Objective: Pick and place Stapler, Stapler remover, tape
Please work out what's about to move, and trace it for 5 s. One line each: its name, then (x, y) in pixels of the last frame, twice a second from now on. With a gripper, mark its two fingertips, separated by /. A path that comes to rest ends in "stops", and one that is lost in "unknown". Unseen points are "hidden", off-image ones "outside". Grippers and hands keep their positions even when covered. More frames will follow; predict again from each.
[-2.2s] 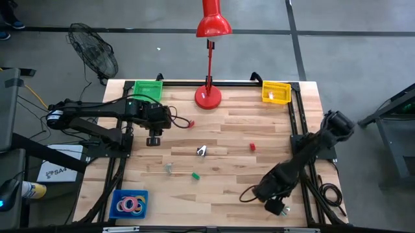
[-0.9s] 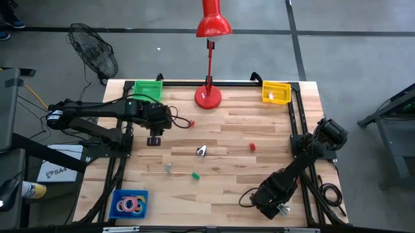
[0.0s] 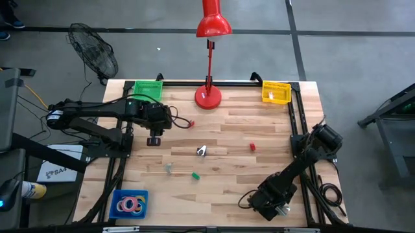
robot's left gripper: (165, 126)/(164, 130) (165, 126)/(164, 130) (165, 126)/(164, 130) (165, 126)/(164, 130) (165, 128)/(165, 132) (167, 128)/(167, 132) (175, 124)/(175, 128) (179, 120)/(179, 125) stops
robot's right gripper: (279, 214)/(288, 205) (281, 216)/(289, 206) (284, 215)/(289, 208) (284, 213)/(287, 210) (273, 193)/(276, 190) (261, 144)/(264, 142) (270, 110)/(273, 109) (270, 92)/(273, 91) (272, 96)/(275, 95) stops

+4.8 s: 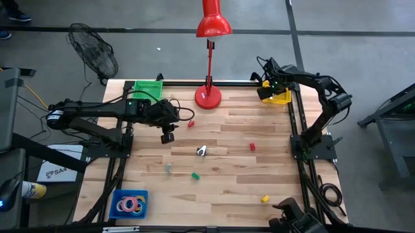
robot's right gripper: (269, 95)/(275, 94) (269, 95)/(276, 93) (269, 94)/(277, 91) (268, 97)/(276, 95) (261, 110)/(269, 108) (259, 132)/(268, 130) (252, 143)/(260, 140) (251, 148)/(259, 147) (252, 152)/(260, 149) (251, 156)/(258, 152) (249, 152)/(257, 149)

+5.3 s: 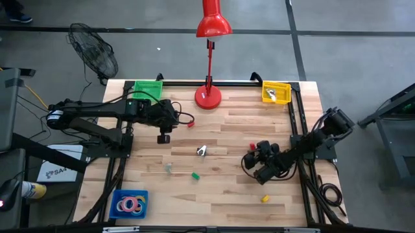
small red stapler: (252, 147) (253, 147) (250, 148) (243, 145) (233, 129) (233, 120) (232, 111) (219, 110) stops
robot's left gripper: (177, 122)/(177, 126) (177, 121)/(177, 126) (177, 121)/(177, 126) (191, 122)/(191, 126) (205, 114)/(204, 120) (216, 105)/(216, 116) (223, 103)/(223, 114) (223, 103)/(223, 114) (223, 105)/(223, 116) (223, 108)/(223, 114) (223, 109)/(223, 112)
robot's right gripper: (250, 151)/(257, 148) (253, 149)/(256, 149) (253, 153)/(255, 152) (241, 148)/(242, 146) (234, 134)/(234, 132) (234, 120)/(234, 118) (232, 115)/(231, 112) (220, 115)/(219, 112) stops

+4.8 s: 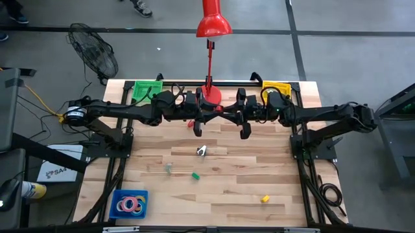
small red stapler: (219, 108) (218, 107) (211, 97) hidden hidden hidden hidden hidden hidden hidden hidden
robot's left gripper: (223, 109)/(223, 112) (223, 108)/(223, 111) (215, 96)/(215, 99) (174, 88)/(176, 90) (154, 86)/(157, 88) (152, 89)/(156, 91) (153, 87)/(158, 90) (161, 87)/(165, 92) (172, 99)/(175, 104) (180, 113)/(181, 120) (182, 123)/(183, 129)
robot's right gripper: (219, 113)/(219, 110) (221, 113)/(221, 107) (224, 115)/(225, 105) (225, 113)/(228, 104) (227, 106)/(232, 98) (228, 104)/(233, 96) (228, 109)/(233, 101) (233, 135)/(233, 127) (257, 170)/(254, 161) (269, 186)/(264, 176) (271, 200)/(266, 190)

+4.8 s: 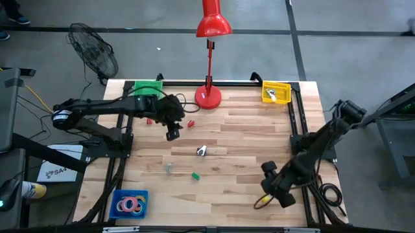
small yellow stapler: (265, 199) hidden hidden hidden hidden (239, 186) (213, 147) (209, 129) (208, 125) (206, 123) (205, 122)
robot's left gripper: (181, 120)/(183, 127) (182, 124)/(183, 131) (182, 124)/(183, 131) (179, 125)/(180, 132) (180, 125)/(180, 132) (192, 125)/(192, 132) (204, 120)/(203, 128) stops
robot's right gripper: (272, 195)/(267, 185) (270, 202)/(265, 192) (268, 200)/(264, 193) (265, 203)/(262, 197) (264, 200)/(263, 198) (237, 188)/(236, 185) (210, 150)/(210, 147) (208, 130)/(208, 127) (206, 128)/(207, 125) stops

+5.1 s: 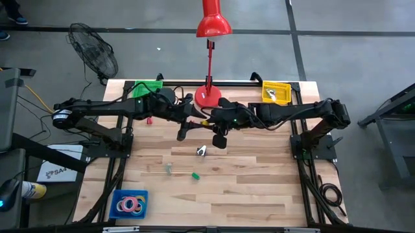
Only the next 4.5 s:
small yellow stapler: (205, 122) (205, 123) (205, 123) (200, 113) hidden hidden hidden hidden (150, 93) (150, 93)
robot's left gripper: (207, 119)/(206, 126) (206, 122)/(206, 125) (206, 122)/(206, 125) (201, 111)/(202, 114) (183, 92)/(185, 95) (160, 86)/(162, 87) (154, 84)/(156, 86) (151, 85)/(153, 86) stops
robot's right gripper: (204, 126)/(205, 123) (204, 126)/(205, 123) (206, 129)/(207, 122) (221, 121)/(224, 114) (228, 111)/(231, 104) (233, 97)/(236, 91) (237, 85)/(242, 79) (240, 80)/(244, 74) (242, 77)/(246, 71) (242, 77)/(245, 71)

